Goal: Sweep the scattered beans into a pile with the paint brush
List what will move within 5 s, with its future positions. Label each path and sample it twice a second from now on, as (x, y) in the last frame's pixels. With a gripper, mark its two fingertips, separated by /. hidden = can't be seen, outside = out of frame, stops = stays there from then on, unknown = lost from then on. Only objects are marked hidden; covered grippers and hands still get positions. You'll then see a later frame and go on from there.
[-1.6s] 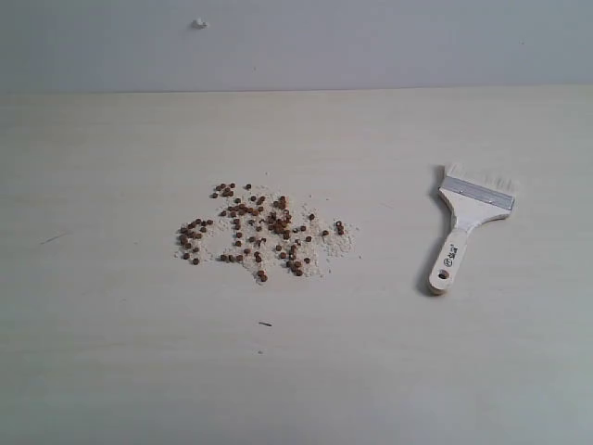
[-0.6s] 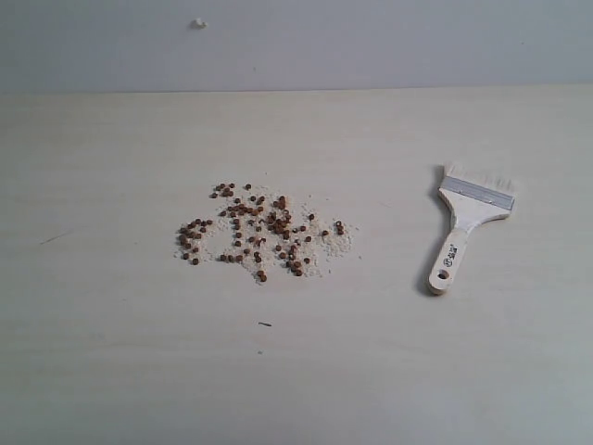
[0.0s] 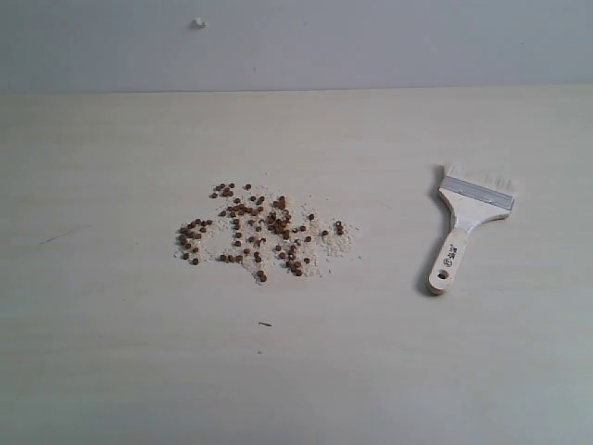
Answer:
white paint brush: (470, 221) (470, 221) (470, 221) (470, 221) (470, 221) (468, 218) (462, 209) (462, 209) (457, 209) (432, 214) (407, 218)
robot's left gripper: outside outside (275, 85)/(276, 85) (375, 184)/(376, 184) (420, 225)/(464, 240) (422, 245)/(464, 266) (411, 201)/(449, 225) (422, 206)/(456, 234) (421, 207)/(453, 235) (415, 221)/(434, 239) (426, 133)/(426, 133)

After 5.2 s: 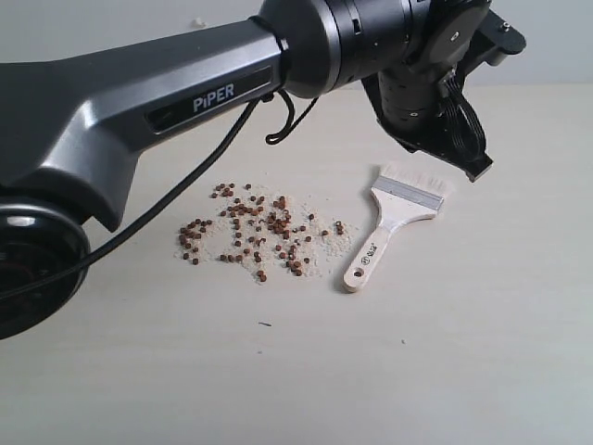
white paint brush: (397, 220) (397, 220) (397, 220) (397, 220) (403, 220) (412, 201) (412, 176) (408, 158) (410, 163) (413, 150) (425, 145)
robot's left gripper: (414, 140)/(417, 142) (395, 167)/(440, 202) (375, 199)/(420, 226) (374, 214)/(416, 240) (382, 216)/(412, 234) (391, 214)/(412, 227) (399, 158)/(421, 171) (394, 144)/(415, 158) (392, 148)/(412, 165) (393, 140)/(416, 151) (405, 137)/(428, 144)

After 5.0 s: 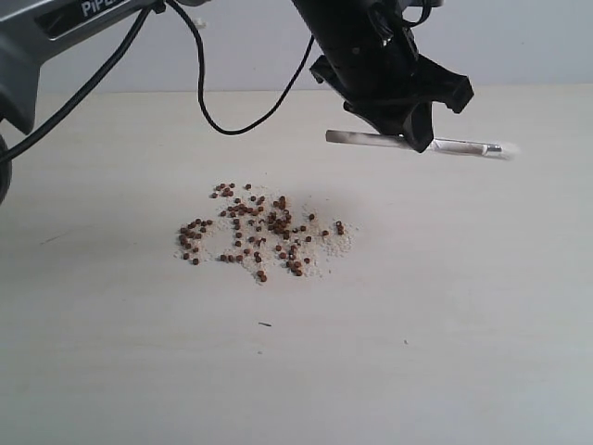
white paint brush: (425, 145) (432, 144) (438, 135) (475, 151) (503, 163) (493, 160) (484, 156) (527, 164) (557, 177) (572, 195) (574, 180)
robot's left gripper: (405, 137)/(428, 144) (413, 137)/(437, 144) (415, 130)/(439, 135) (428, 134)/(452, 139) (491, 158)/(519, 168) (498, 161)/(526, 171) (464, 148)/(487, 159) (517, 145)/(541, 154) (556, 170)/(581, 183) outside outside
robot's right gripper: outside (533, 149)/outside (450, 213)/(487, 103) (428, 297)/(426, 203) (435, 267)/(440, 176) (435, 264)/(443, 175) outside outside outside outside outside

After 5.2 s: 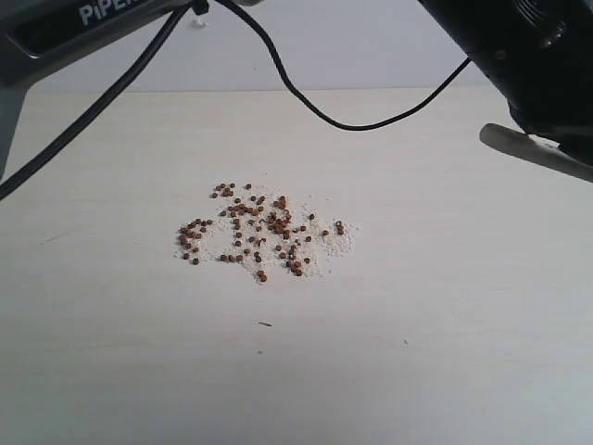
white paint brush: (573, 165) hidden hidden hidden hidden hidden hidden hidden hidden hidden (588, 269)

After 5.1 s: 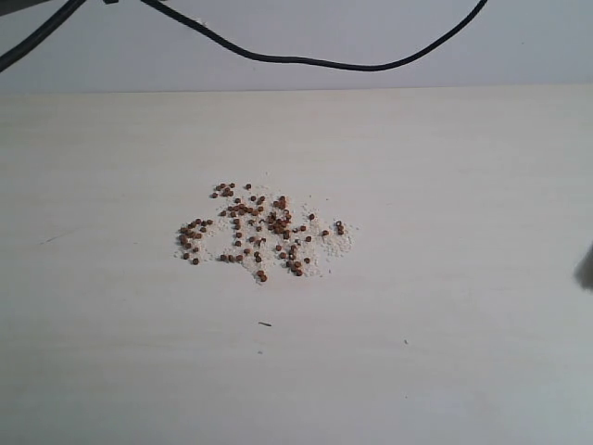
white paint brush: (588, 269) (588, 272) (586, 273) hidden hidden hidden hidden (591, 144) (589, 136) stops
robot's left gripper: outside outside outside outside outside outside outside outside (72, 37)/(72, 37) outside outside
robot's right gripper: outside outside outside outside outside outside outside outside outside (565, 25)/(588, 19) (565, 25)/(588, 19)

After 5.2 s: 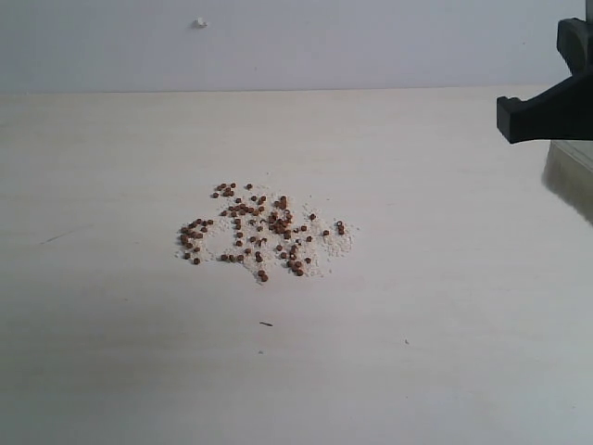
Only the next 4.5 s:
white paint brush: (584, 137) (579, 140) (574, 143) (571, 144) (570, 144) (570, 145) (570, 145) (570, 145) (570, 145) (541, 146)
robot's right gripper: (558, 28)/(580, 22) (529, 41)/(551, 33) (525, 43)/(547, 35) (523, 44)/(545, 36) (523, 45)/(544, 36) (523, 45)/(544, 36) (523, 44)/(544, 36) (522, 45)/(543, 37) (522, 45)/(543, 37) (493, 61)/(513, 52)

